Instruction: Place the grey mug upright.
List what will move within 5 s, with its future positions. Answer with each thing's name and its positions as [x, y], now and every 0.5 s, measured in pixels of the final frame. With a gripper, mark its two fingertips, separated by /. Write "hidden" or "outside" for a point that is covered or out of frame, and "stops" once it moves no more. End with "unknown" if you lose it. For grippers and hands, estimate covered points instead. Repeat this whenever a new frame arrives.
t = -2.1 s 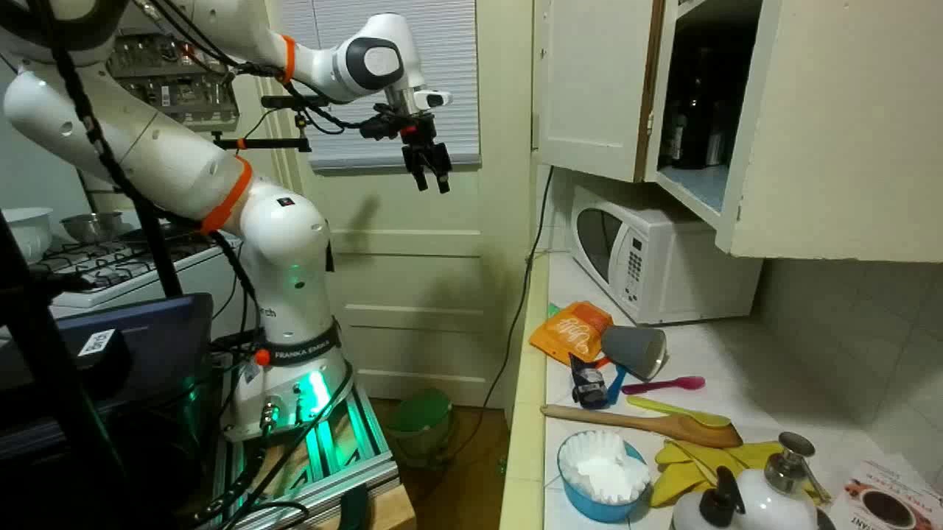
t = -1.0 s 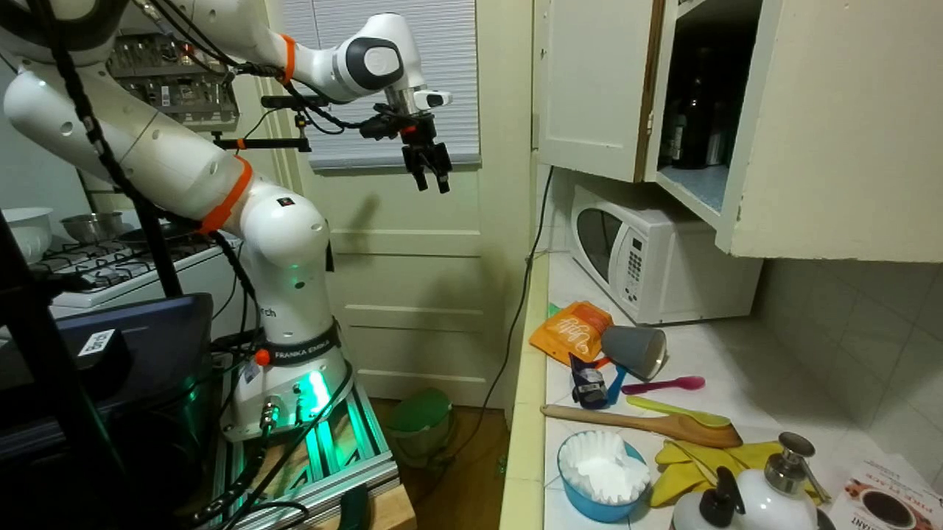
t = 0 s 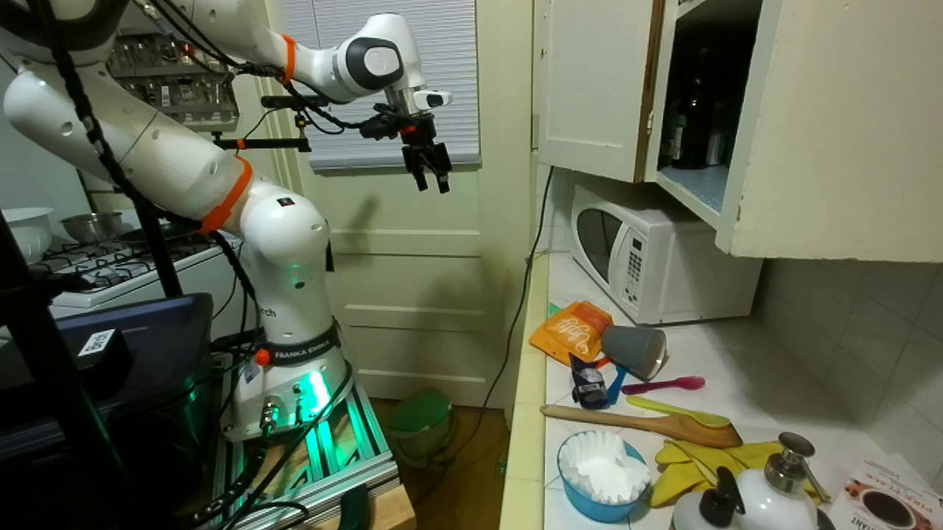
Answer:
gripper: [447, 193]/[426, 192] [450, 193]/[430, 192] [486, 213]/[463, 215] [495, 226]/[470, 224] [495, 225]/[471, 224] [514, 263]/[480, 251] [538, 291]/[497, 274] [551, 298]/[508, 283] [563, 316]/[519, 294] [573, 309]/[530, 286] [577, 313]/[543, 279]

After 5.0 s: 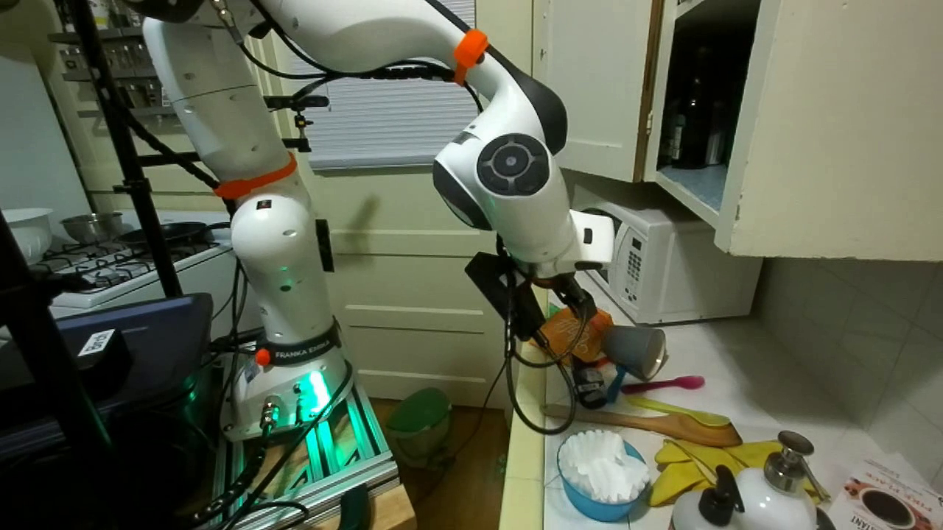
blue bowl with coffee filters: [603, 476] [603, 476] [603, 476] [603, 476] [603, 476] [603, 476] [601, 473] [597, 469] [597, 468] [597, 468] [586, 453]
gripper: [577, 313]/[543, 279] [587, 345]/[560, 301] [595, 360]/[568, 317] [600, 359]/[573, 315] [613, 352]/[584, 310] [633, 350]/[603, 308] [644, 363]/[614, 320] [641, 367]/[611, 326] [650, 357]/[618, 319] [656, 355]/[623, 317] [650, 354]/[615, 317]

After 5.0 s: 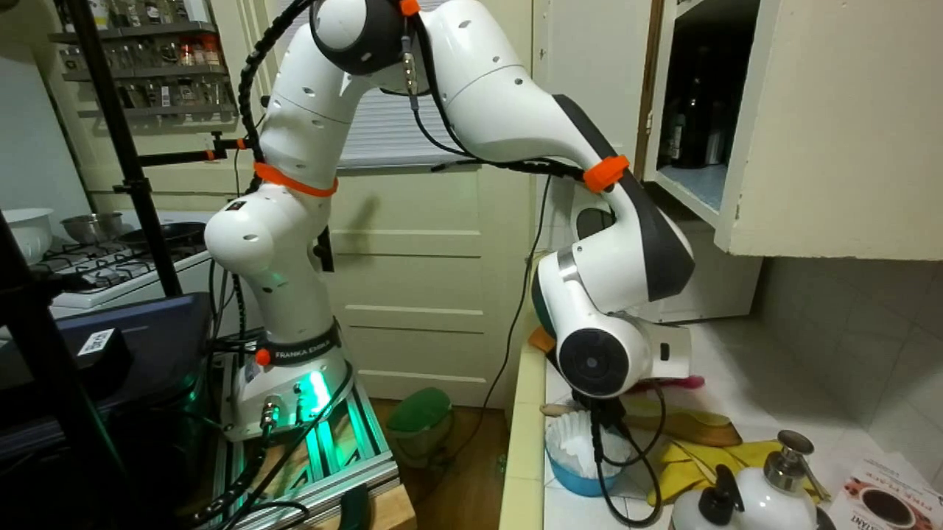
grey mug: hidden hidden hidden hidden hidden [641, 353] [634, 348] [619, 334] [604, 327] [594, 319] [583, 305]
gripper: [650, 354]/[615, 317] [644, 355]/[608, 319] [651, 346]/[613, 316] [638, 346]/[614, 327] [623, 339]/[619, 336] [620, 342]/[617, 340] [606, 344]/[602, 342] [598, 335]/[594, 335] [572, 335]/[568, 335] [574, 321]/[569, 323] [564, 307]/[560, 308]

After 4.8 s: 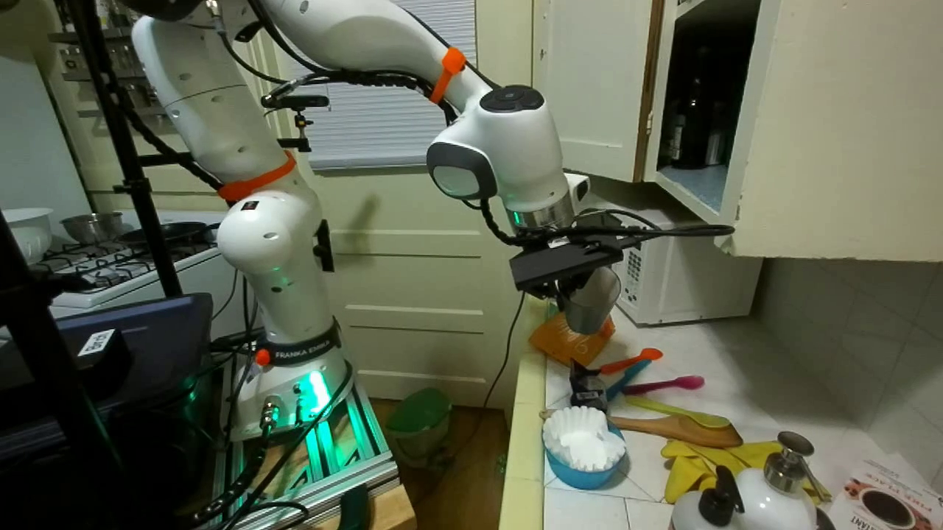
grey mug: [591, 300] [572, 311] [564, 314] [564, 314] [569, 321] [568, 343] [577, 352] [584, 358] [600, 358] [612, 349] [616, 356]
gripper: [566, 307]/[561, 308] [551, 317]/[546, 319] [546, 317]/[542, 319] [548, 318]/[545, 320] [556, 326]/[553, 328] [550, 344]/[547, 346] [566, 358]/[563, 360] [569, 367]/[566, 369] [582, 371]/[580, 374] [597, 355]/[595, 358] [600, 365]/[597, 368]

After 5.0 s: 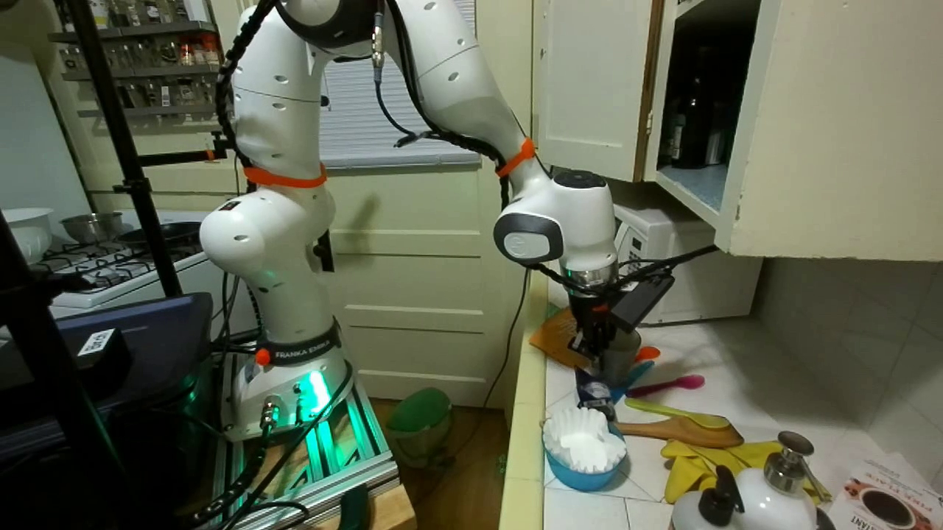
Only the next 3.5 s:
grey mug: [616, 356] [612, 361] [609, 365] [606, 366] [602, 367] stops
dark snack packet: [594, 393] [586, 395] [579, 397] [575, 399] stops
gripper: [600, 365]/[597, 368] [600, 373]/[597, 376] [590, 373]/[588, 376] [586, 375]/[584, 377] [587, 374]/[581, 380] [597, 359]/[575, 383] [603, 332]/[573, 363] [573, 286]/[549, 316]

